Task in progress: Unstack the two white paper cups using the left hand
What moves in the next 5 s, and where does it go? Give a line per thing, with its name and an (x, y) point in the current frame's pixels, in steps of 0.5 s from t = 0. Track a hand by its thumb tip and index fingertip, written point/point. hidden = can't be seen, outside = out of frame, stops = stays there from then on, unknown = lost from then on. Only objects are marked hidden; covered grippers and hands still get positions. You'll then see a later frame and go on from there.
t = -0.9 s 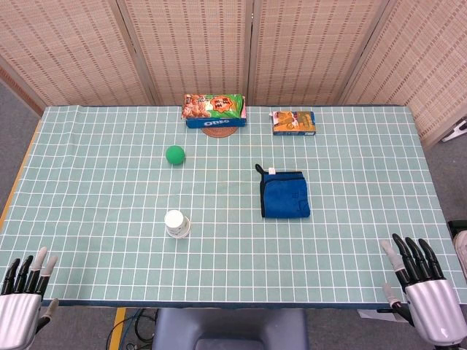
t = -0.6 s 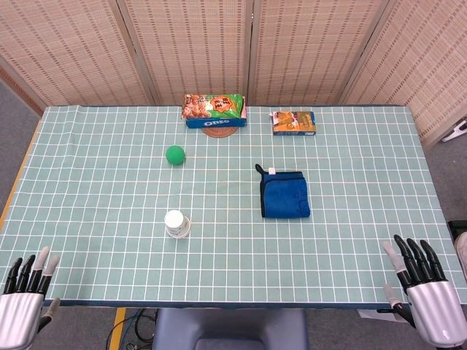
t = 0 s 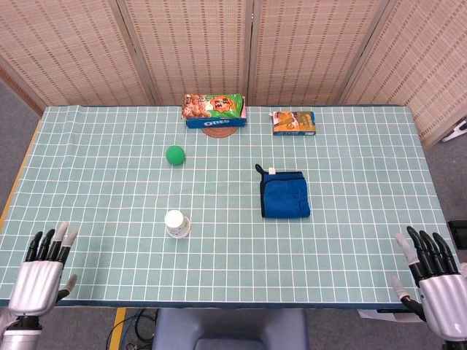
left robot hand: (74, 276)/(76, 232) (107, 255)/(115, 217) (139, 236)/(150, 202) (156, 230)/(168, 198) (161, 231)/(172, 202) (164, 232)/(174, 204) (165, 233)/(175, 205) (168, 231)/(177, 205) stops
right robot hand: (395, 279)/(398, 235) (395, 275)/(398, 230) (402, 268)/(409, 223) (410, 263)/(418, 217) (412, 265)/(421, 217) stops

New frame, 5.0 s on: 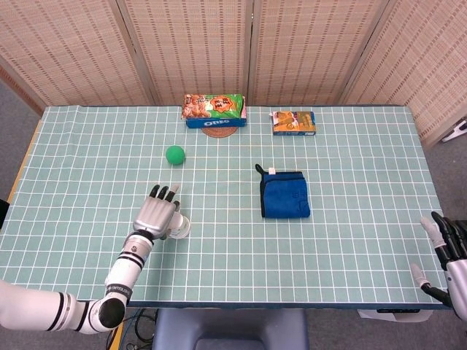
white paper cup: (176, 222) (177, 222) (178, 222) (170, 217) (154, 214) (142, 216) (134, 220) (131, 225) (135, 226) (138, 226) (139, 226)
left robot hand: (169, 230)/(178, 207) (171, 230)/(180, 206) (170, 229)/(180, 206) (160, 225)/(169, 201) (144, 224)/(150, 198) (133, 226)/(139, 200) (124, 230)/(129, 205) (122, 233)/(127, 209) (126, 235)/(130, 209) (129, 235)/(136, 204) (114, 241)/(119, 201)
right robot hand: (413, 265)/(423, 218) (414, 266)/(424, 219) (414, 266)/(423, 219) (415, 265)/(425, 218) (412, 263)/(422, 217) (410, 264)/(419, 218) (406, 265)/(412, 220) (401, 267)/(406, 221) stops

